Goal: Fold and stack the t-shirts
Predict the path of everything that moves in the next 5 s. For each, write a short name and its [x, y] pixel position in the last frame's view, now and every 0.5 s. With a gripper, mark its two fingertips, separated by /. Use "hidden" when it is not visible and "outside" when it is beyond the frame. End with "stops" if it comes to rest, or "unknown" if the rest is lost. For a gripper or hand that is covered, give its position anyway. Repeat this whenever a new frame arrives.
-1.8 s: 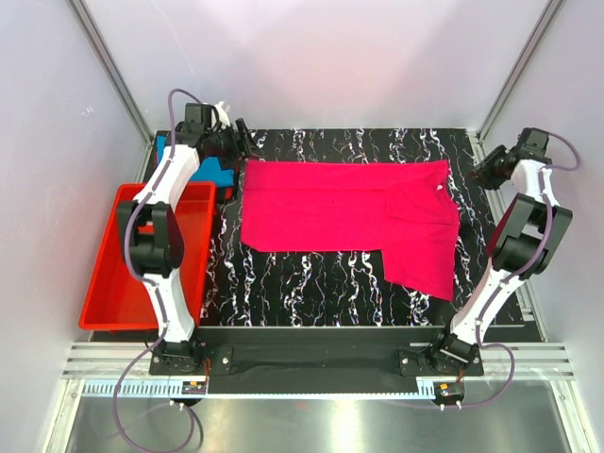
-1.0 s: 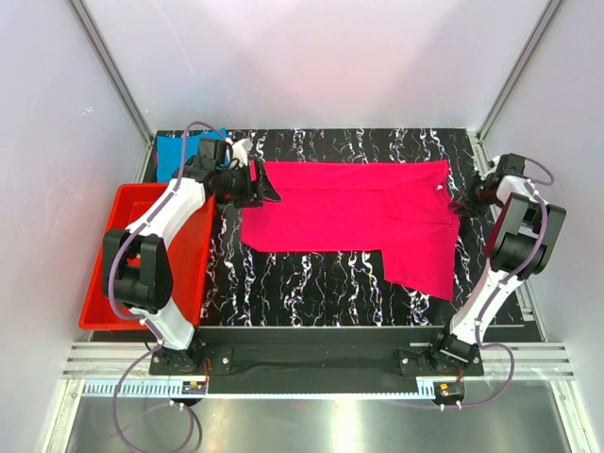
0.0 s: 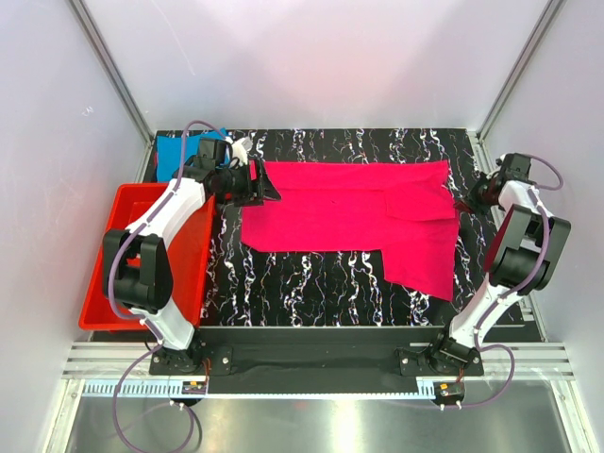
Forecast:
robot's right gripper: [456, 206]/[456, 206] [454, 208]/[454, 208] [455, 199]/[455, 199] [458, 191]/[458, 191] [462, 210]/[466, 214] [412, 198]/[415, 199] [391, 210]/[397, 209] [395, 211]/[398, 211] [397, 211]/[397, 211] [391, 209]/[391, 209] [382, 212]/[389, 212]

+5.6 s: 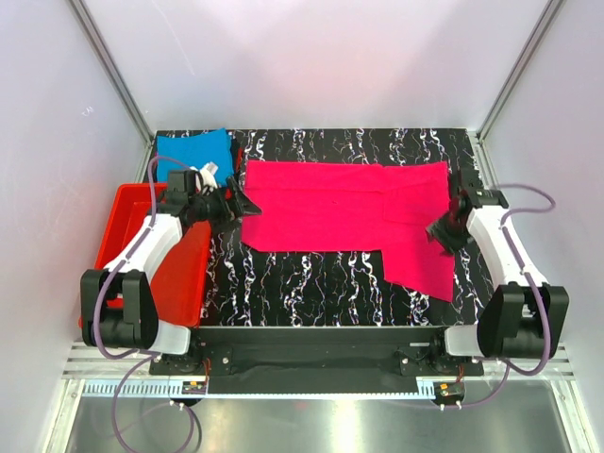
robot's left gripper: [242, 224]/[261, 211] [249, 231]/[269, 221] [252, 234]/[272, 225] [252, 232]/[271, 222] [249, 232]/[269, 222] [250, 231]/[269, 221] [250, 234]/[268, 224] [245, 241]/[263, 233] [248, 253]/[266, 243] [248, 240]/[263, 231] [248, 220]/[267, 211]
robot's right gripper: [432, 243]/[442, 253] [446, 290]/[451, 302] [443, 295]/[445, 307] [451, 297]/[450, 309] [452, 299]/[451, 310] [449, 296]/[448, 307] [454, 295]/[454, 295] [456, 271]/[456, 271] [446, 255]/[446, 255] [444, 249]/[444, 249] [444, 246]/[444, 246]

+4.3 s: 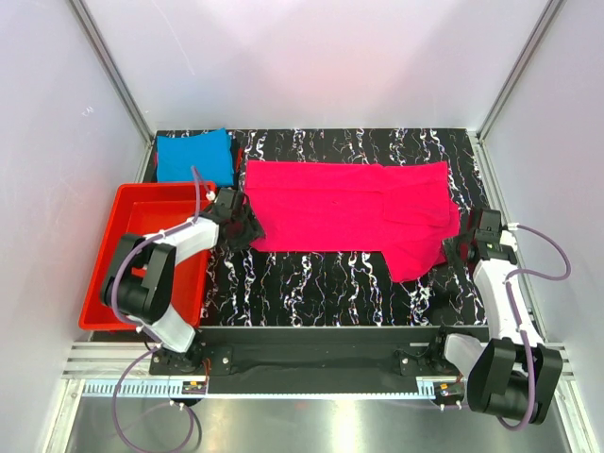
pink-red t-shirt: [355, 212] [355, 212] [355, 212] [355, 212] [355, 212] [355, 212] [355, 212] [354, 212] [353, 207] [352, 199] [349, 194]
robot's left gripper: [248, 245]/[263, 236] [246, 224]/[264, 214] [245, 237]/[259, 231] [247, 253]/[247, 253] [250, 232]/[252, 231] [241, 231]/[250, 228] [241, 252]/[253, 247] [250, 247]/[250, 247] [249, 236]/[249, 236] [249, 206]/[249, 206] [252, 193]/[252, 193]
robot's right gripper: [444, 250]/[444, 250] [444, 247]/[444, 247] [444, 247]/[444, 247] [444, 246]/[444, 246] [444, 246]/[444, 246] [444, 247]/[444, 247] [444, 247]/[444, 247] [449, 249]/[449, 249] [460, 227]/[460, 227] [458, 186]/[458, 186] [451, 164]/[451, 164]

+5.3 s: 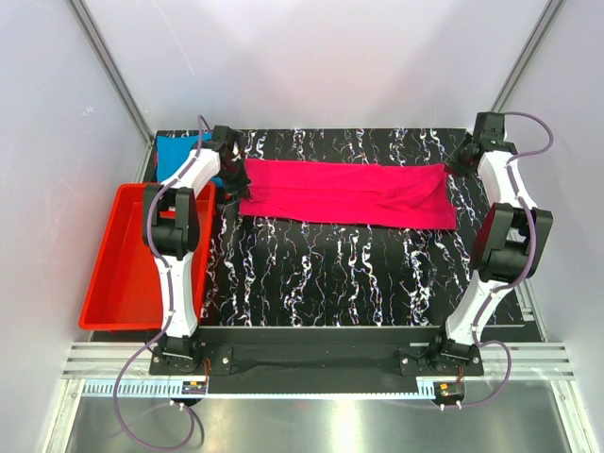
robot's left gripper: [250, 198]/[250, 198] [247, 195]/[247, 195] [248, 192]/[248, 192] [245, 188]/[245, 188] [247, 193]/[247, 193] [249, 192]/[249, 192] [247, 189]/[247, 189] [248, 184]/[248, 184] [241, 183]/[249, 175] [246, 183]/[256, 178] [243, 208]/[253, 204]
robot's right gripper: [447, 170]/[447, 170] [446, 166]/[446, 166] [443, 164]/[443, 164] [440, 168]/[440, 168] [440, 166]/[440, 166] [444, 165]/[444, 165] [446, 165]/[446, 165] [448, 161]/[448, 161] [440, 154]/[450, 166] [439, 198]/[443, 203] [439, 224]/[441, 227]

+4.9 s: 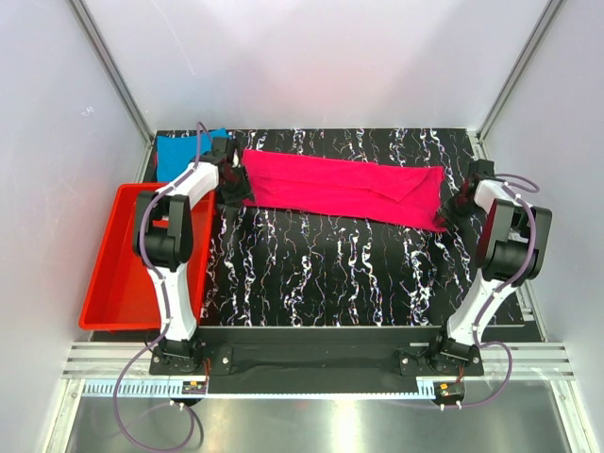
pink-red t-shirt: [342, 188] [349, 192] [349, 192] [349, 192] [349, 192] [349, 192] [350, 193] [358, 206] [358, 208] stops
robot's left gripper: [245, 205]/[254, 201] [244, 204]/[255, 200] [248, 202]/[255, 199] [247, 218]/[247, 218] [242, 205]/[254, 200] [244, 203]/[256, 198] [250, 204]/[250, 204] [255, 226]/[255, 226] [250, 224]/[258, 221] [263, 214]/[270, 211] [253, 210]/[262, 205]
robot's right gripper: [436, 223]/[438, 225] [450, 226]/[453, 229] [448, 216]/[451, 220] [455, 228]/[458, 231] [460, 220]/[461, 222] [443, 202]/[443, 202] [440, 217]/[440, 217] [452, 224]/[452, 224] [450, 217]/[456, 223] [413, 208]/[420, 216] [416, 211]/[424, 220]

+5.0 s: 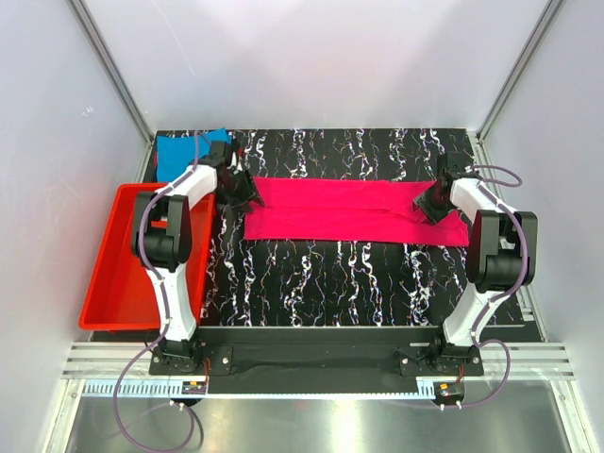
robot's left gripper: [253, 210]/[263, 204] [255, 198]/[267, 194] [256, 199]/[268, 195] [257, 199]/[269, 195] [257, 199]/[269, 195] [254, 198]/[267, 195] [257, 240]/[261, 239] [253, 230]/[263, 227] [253, 215]/[262, 213] [260, 212]/[261, 212] [252, 212]/[252, 212]
robot's right gripper: [416, 211]/[424, 221] [414, 214]/[421, 223] [417, 217]/[418, 217] [416, 211]/[416, 211] [403, 195]/[403, 195] [401, 177]/[407, 184] [415, 216]/[415, 216] [420, 211]/[420, 211] stops

